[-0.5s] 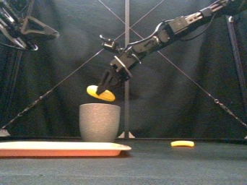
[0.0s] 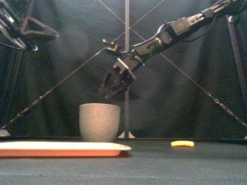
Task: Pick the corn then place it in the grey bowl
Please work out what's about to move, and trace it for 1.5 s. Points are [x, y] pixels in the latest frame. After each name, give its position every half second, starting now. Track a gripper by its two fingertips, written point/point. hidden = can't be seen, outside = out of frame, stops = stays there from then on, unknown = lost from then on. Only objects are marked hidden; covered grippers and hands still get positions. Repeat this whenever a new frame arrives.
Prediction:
left gripper: [59, 34]/[57, 37] [59, 35]/[58, 37] [61, 31]/[59, 34] [61, 30]/[59, 32]
right gripper: [107, 98]/[99, 95] [127, 41]/[125, 28] [167, 25]/[176, 9] [187, 26]/[200, 8]

